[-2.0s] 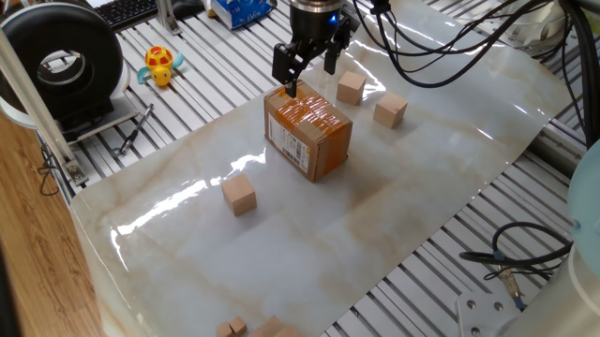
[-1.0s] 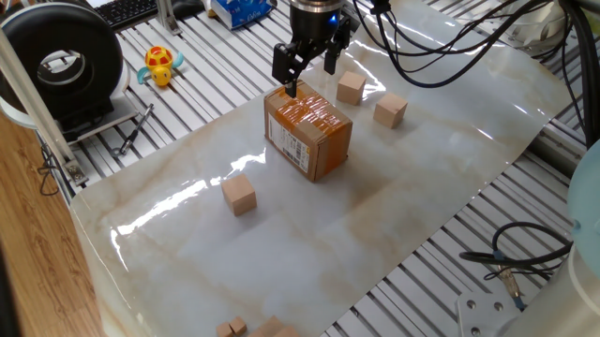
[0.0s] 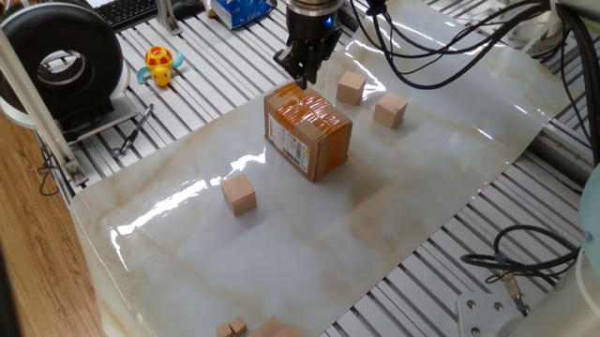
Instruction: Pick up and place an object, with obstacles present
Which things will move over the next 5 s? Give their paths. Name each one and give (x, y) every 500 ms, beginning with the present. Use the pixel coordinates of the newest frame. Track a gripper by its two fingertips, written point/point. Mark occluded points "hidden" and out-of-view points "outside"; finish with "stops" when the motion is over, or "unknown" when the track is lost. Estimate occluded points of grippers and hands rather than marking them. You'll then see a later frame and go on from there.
gripper: (303, 85)/(308, 82) (305, 85)/(310, 82) (313, 87)/(321, 81) (315, 86)/(322, 81) (339, 77)/(348, 71) (349, 75)/(364, 63) (360, 72)/(376, 56) (359, 74)/(376, 59) (381, 79)/(396, 63) (390, 83)/(405, 69) (390, 87)/(405, 73)

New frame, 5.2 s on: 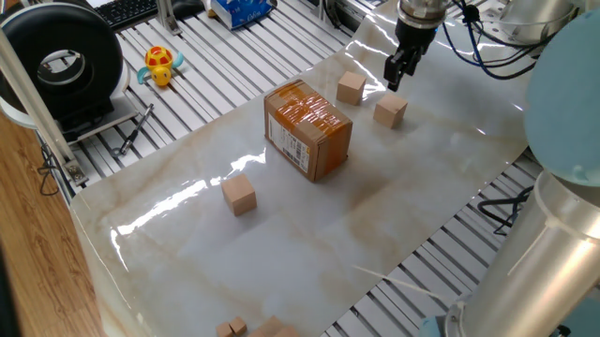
wooden cube: (390, 110) (390, 110) (390, 110) (390, 110) (390, 110) (393, 107) (396, 100) (391, 87) (376, 74) (357, 67) (324, 82)
gripper: (392, 89)/(407, 75) (384, 98)/(400, 85) (381, 104)/(396, 91) (382, 108)/(397, 94) (382, 111)/(397, 97) (388, 105)/(388, 104) (393, 98)/(393, 98) (392, 85)/(392, 85) (377, 71)/(377, 71) (357, 62)/(358, 61) (315, 74)/(316, 74)

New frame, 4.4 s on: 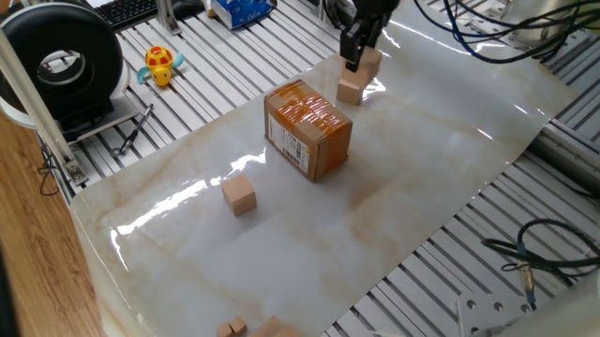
wooden cube: (364, 65) (330, 79) (297, 93) (267, 109) (250, 127) (235, 144) (227, 151) (217, 157) (209, 160) stops
gripper: (359, 62)/(359, 61) (324, 72)/(324, 72) (295, 85)/(296, 85) (261, 103)/(262, 103) (242, 122)/(243, 122) (236, 139)/(237, 139) (224, 147)/(225, 147) (215, 152)/(215, 152) (198, 157)/(219, 148) (192, 156)/(219, 144) (191, 155)/(217, 142)

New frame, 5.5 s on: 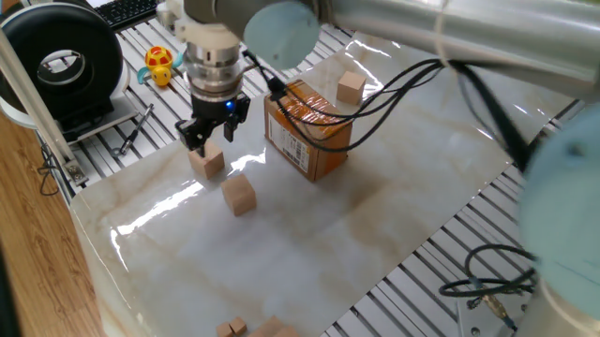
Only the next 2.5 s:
gripper: (203, 152)/(225, 140) (227, 144)/(227, 143) (236, 140)/(236, 140) (230, 137)/(231, 136) (228, 126)/(229, 126) (228, 117)/(229, 117)

